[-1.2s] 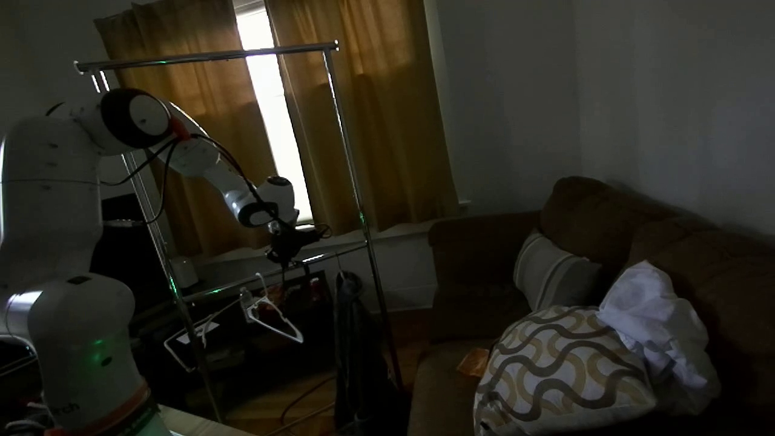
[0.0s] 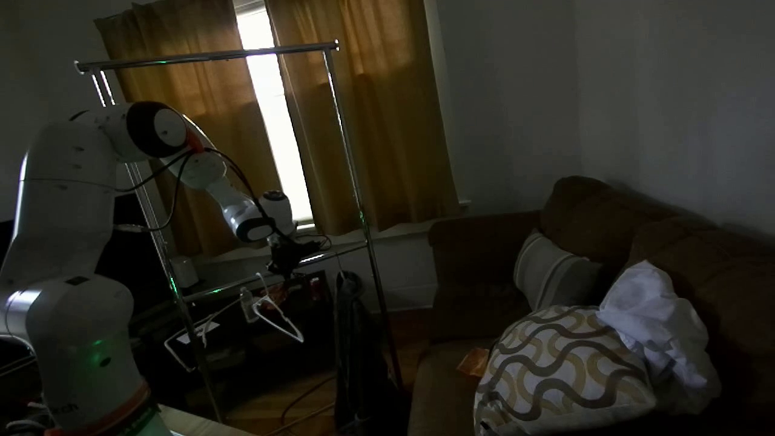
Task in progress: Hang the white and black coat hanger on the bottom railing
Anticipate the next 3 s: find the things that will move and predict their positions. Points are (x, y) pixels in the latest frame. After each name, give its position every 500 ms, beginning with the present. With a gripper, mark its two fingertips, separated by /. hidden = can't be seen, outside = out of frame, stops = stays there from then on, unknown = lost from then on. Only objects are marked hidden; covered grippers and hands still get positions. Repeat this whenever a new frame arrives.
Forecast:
gripper: (288, 277)/(286, 278) (291, 282)/(289, 282) (291, 288)/(289, 289) (298, 284)/(285, 290) (289, 271)/(267, 279) (281, 248)/(258, 254) (276, 225)/(250, 232)

